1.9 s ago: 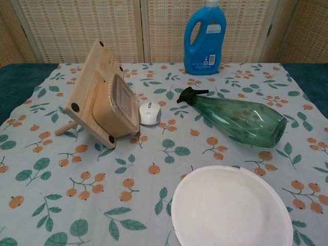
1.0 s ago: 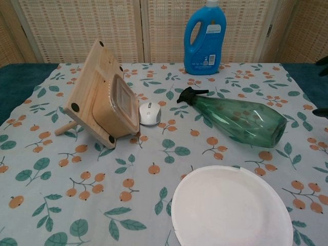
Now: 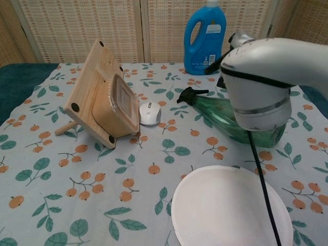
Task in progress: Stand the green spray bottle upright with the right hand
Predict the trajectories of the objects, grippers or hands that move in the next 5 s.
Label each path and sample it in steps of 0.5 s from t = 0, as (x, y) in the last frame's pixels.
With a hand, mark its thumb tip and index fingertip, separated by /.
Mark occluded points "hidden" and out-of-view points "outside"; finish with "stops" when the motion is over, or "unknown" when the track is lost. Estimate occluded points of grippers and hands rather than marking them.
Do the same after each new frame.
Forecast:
green spray bottle: (238, 117) (238, 117) (238, 117) (237, 118) (236, 120) (234, 122) (228, 113) (221, 93) (217, 78) (216, 72) (217, 63)
right robot hand: (206, 71)/(225, 47) (197, 104)/(211, 85) (201, 111)/(214, 93) (203, 113)/(214, 98) (203, 111)/(211, 100) (202, 108)/(208, 100) (192, 90)/(201, 81) (186, 65)/(195, 51) (192, 44)/(203, 29) (195, 32)/(209, 21) (206, 23)/(219, 16)

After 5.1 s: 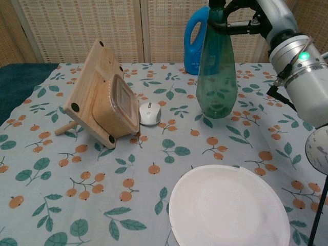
green spray bottle: (217, 61) (208, 67) (203, 66) (205, 72) (208, 75) (209, 75) (218, 75) (217, 74) (213, 73) stops
right robot hand: (209, 21)/(221, 15) (206, 31)/(218, 24) (201, 30)/(214, 21) (202, 40)/(215, 24) (196, 50)/(211, 24) (198, 59)/(211, 28) (214, 68)/(230, 27) (214, 70)/(229, 24) (208, 68)/(221, 20) (205, 67)/(218, 18) (207, 66)/(219, 17)

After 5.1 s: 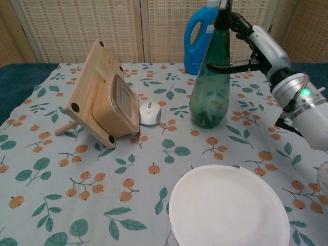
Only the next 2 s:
right robot hand: (208, 66)/(219, 16) (208, 65)/(220, 16) (209, 59)/(222, 14) (214, 59)/(227, 14) (229, 76)/(241, 32)

